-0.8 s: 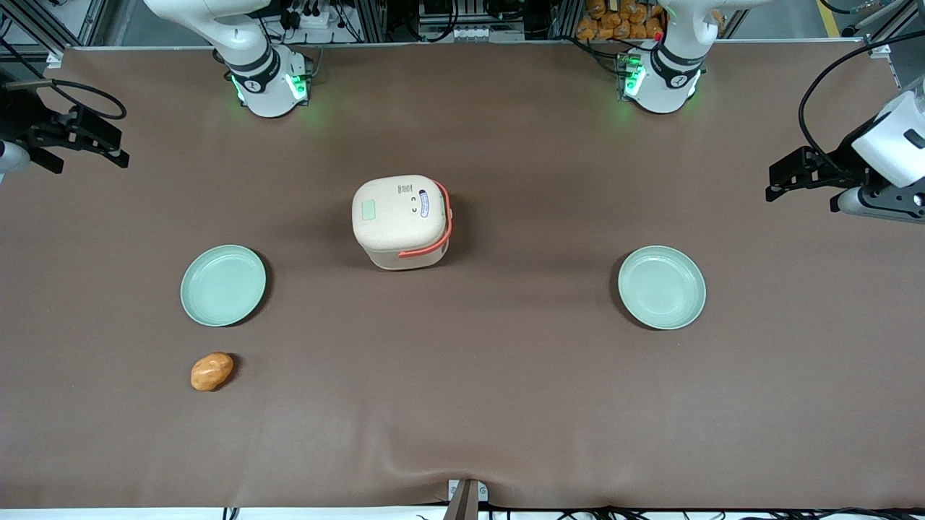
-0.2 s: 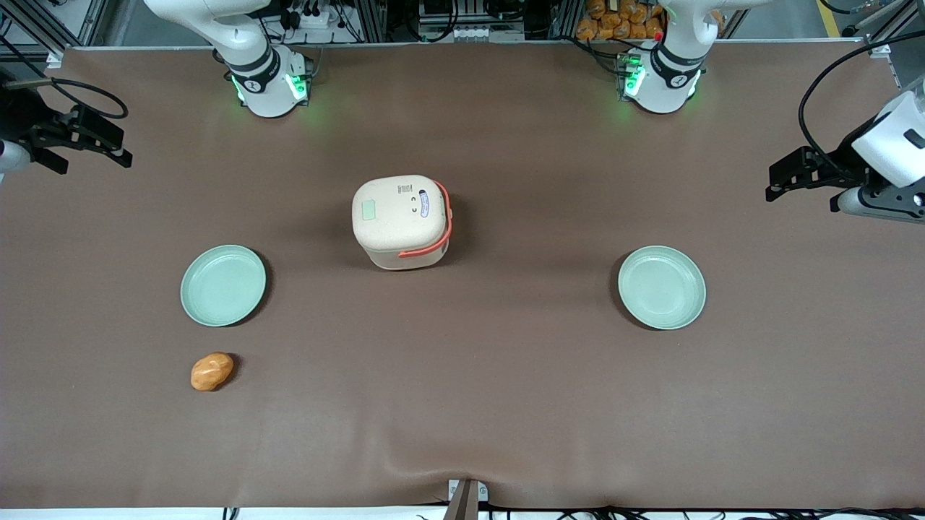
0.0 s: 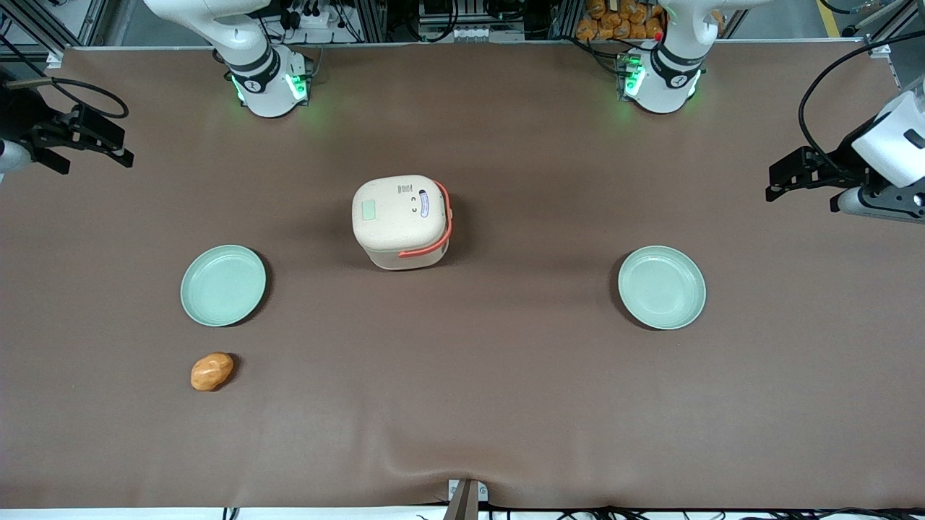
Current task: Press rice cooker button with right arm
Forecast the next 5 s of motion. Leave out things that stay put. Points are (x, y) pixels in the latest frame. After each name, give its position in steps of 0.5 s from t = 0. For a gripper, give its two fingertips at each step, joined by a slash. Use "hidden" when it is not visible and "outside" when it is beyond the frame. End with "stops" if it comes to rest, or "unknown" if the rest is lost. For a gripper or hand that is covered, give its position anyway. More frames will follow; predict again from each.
gripper: (70, 168)/(129, 162) (118, 168)/(176, 157) (210, 170)/(231, 165) (304, 171)/(305, 171) (349, 188)/(350, 188) (361, 201)/(361, 201) (363, 209)/(364, 209) (366, 212)/(367, 212) (366, 213)/(366, 213) (331, 202)/(333, 201) (208, 202)/(248, 196)

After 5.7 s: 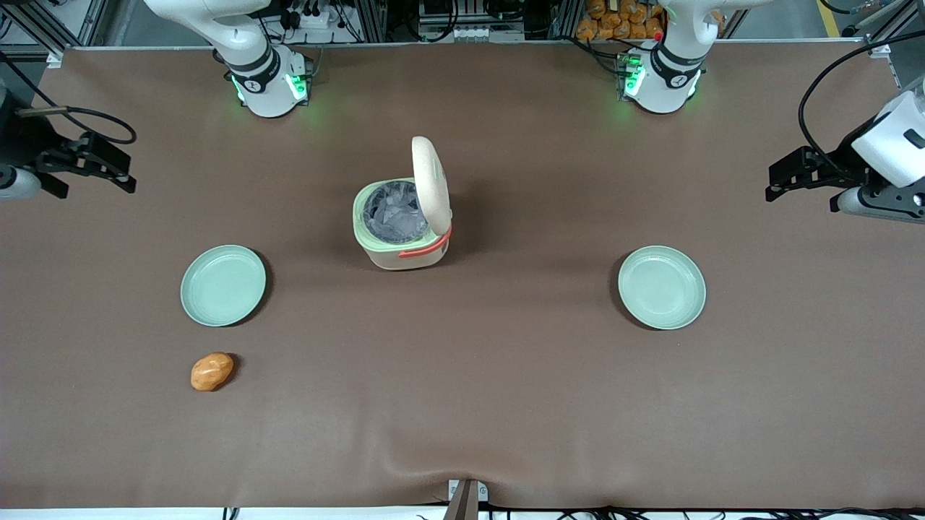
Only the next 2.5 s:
gripper: (68, 193)/(131, 188) (54, 193)/(117, 187) (54, 191)/(115, 185) (56, 176)/(116, 169) stops

